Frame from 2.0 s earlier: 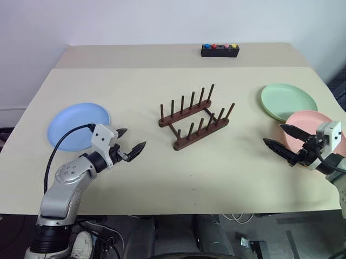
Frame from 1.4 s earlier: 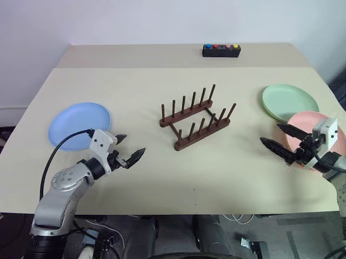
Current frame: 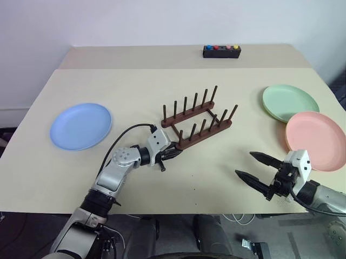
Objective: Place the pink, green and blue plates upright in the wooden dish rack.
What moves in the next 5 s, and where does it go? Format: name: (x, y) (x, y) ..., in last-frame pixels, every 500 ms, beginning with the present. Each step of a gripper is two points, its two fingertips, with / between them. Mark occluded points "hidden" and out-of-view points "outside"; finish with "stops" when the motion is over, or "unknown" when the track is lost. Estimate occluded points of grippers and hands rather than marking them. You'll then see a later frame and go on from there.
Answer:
wooden dish rack: (198, 120) (214, 126) (223, 131) (219, 130) (217, 130) (217, 129) (217, 129) (215, 125) (213, 121) stops
left gripper: (179, 144)/(183, 151) (188, 145)/(191, 154) (192, 146)/(195, 156) (188, 145)/(191, 155) (181, 137)/(185, 156) (178, 153)/(180, 159) (188, 155)/(189, 156) (188, 149)/(189, 150) (185, 143)/(186, 145) (182, 141)/(183, 143) (187, 144)/(188, 146)
right gripper: (249, 152)/(235, 170) (248, 157)/(233, 175) (249, 157)/(233, 175) (244, 155)/(228, 174) (244, 157)/(229, 174) (249, 160)/(246, 164) (249, 150)/(248, 152) (245, 144)/(244, 145) (243, 141)/(242, 143) (251, 143)/(247, 146) (290, 141)/(271, 151)

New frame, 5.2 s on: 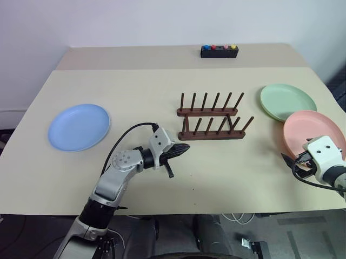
pink plate: (316, 140) (317, 142) (318, 144) (292, 70) (243, 66) (243, 77) (247, 81) (248, 89) (250, 98) (248, 99) (245, 98)
green plate: (289, 103) (289, 103) (289, 103) (289, 103) (289, 103) (289, 103) (289, 103) (289, 103) (289, 103) (287, 102) (292, 93)
left gripper: (189, 145)/(190, 147) (192, 151)/(193, 153) (195, 159)/(196, 161) (194, 156)/(195, 158) (194, 155)/(194, 156) (193, 154)/(194, 155) (194, 153)/(194, 154) (194, 153)/(195, 155) stops
right gripper: (306, 140)/(281, 153) (301, 147)/(286, 155) (295, 155)/(292, 156) (282, 94)/(278, 97) (249, 82)/(245, 86) (250, 88)/(246, 91) (258, 84)/(253, 87) (285, 75)/(272, 80) (311, 66)/(291, 74) (314, 89)/(291, 100) (302, 108)/(283, 121)

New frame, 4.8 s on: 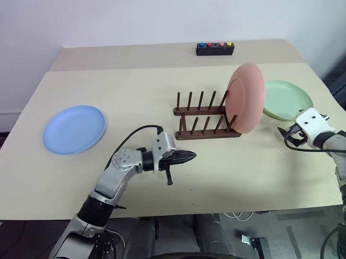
pink plate: (245, 98) (245, 98) (245, 98) (245, 98) (250, 99) (250, 99) (250, 99) (252, 100) (261, 106) stops
green plate: (284, 100) (304, 82) (324, 63) (324, 19) (218, 27) (218, 68) (219, 78) (220, 81) (219, 87) (220, 93) (220, 98)
left gripper: (196, 154)/(197, 155) (196, 154)/(197, 156) (196, 155)/(196, 156) (197, 155)/(197, 156) (196, 154)/(197, 155) (178, 147)/(178, 148) stops
right gripper: (299, 111)/(277, 127) (305, 102)/(291, 112) (310, 93)/(304, 97) (304, 56)/(299, 59) (216, 70)/(212, 74) (218, 95)/(215, 98) (221, 102)/(217, 105) (222, 106)/(218, 108) (222, 110)/(217, 112) (227, 106)/(219, 116) (235, 98)/(222, 118)

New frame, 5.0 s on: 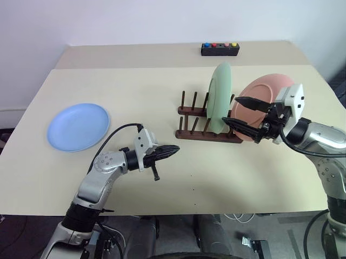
blue plate: (78, 127) (78, 127) (78, 127) (77, 126) (78, 126) (118, 90) (153, 46) (175, 51) (174, 51) (170, 55) (162, 48)
left gripper: (179, 147)/(180, 148) (170, 140)/(173, 145) (91, 97)/(115, 107) (40, 120)/(55, 120) (55, 125)/(58, 125) (85, 81)/(89, 81) (114, 37)/(118, 37) (135, 39)/(138, 38) (133, 39)/(137, 38) (109, 35)/(127, 33) (45, 46)/(76, 42)
right gripper: (235, 98)/(222, 118) (251, 94)/(238, 124) (207, 130)/(206, 163) (201, 129)/(200, 161) (202, 130)/(200, 161) (206, 107)/(198, 137) (187, 81)/(177, 110) (171, 81)/(167, 107) (169, 90)/(168, 102) (166, 97)/(167, 101) (157, 92)/(158, 96)

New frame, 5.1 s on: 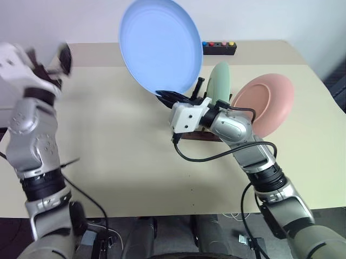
pink plate: (263, 107) (258, 106) (258, 106) (258, 106) (258, 106) (258, 106) (258, 106) (260, 107) (263, 108) (259, 107) (254, 105)
blue plate: (161, 47) (172, 51) (179, 69) (182, 85) (186, 101) (187, 100) (186, 100) (188, 100) (192, 100) stops
left gripper: (32, 49)/(66, 44) (119, 113)/(140, 125) (132, 122)/(150, 137) (134, 123)/(151, 138) (134, 124)/(151, 139) (135, 123)/(152, 138) (137, 124)/(154, 139) (142, 126)/(158, 142) (147, 129)/(162, 148) (157, 135)/(169, 155) (161, 136)/(173, 157)
right gripper: (156, 91)/(156, 96) (167, 75)/(161, 79) (177, 78)/(171, 81) (184, 82)/(172, 85) (191, 85)/(169, 90) (193, 85)/(168, 98) (197, 78)/(173, 103) (229, 67)/(211, 88) (290, 59)/(281, 67) (298, 77)/(295, 80) (285, 87)/(282, 91)

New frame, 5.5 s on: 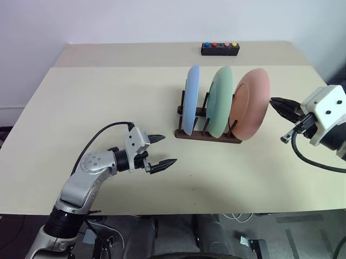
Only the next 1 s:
left gripper: (165, 137)/(177, 159) (152, 131)/(164, 150) (142, 127)/(155, 144)
right gripper: (271, 98)/(270, 101) (290, 116)/(289, 118) (304, 128)/(302, 131)

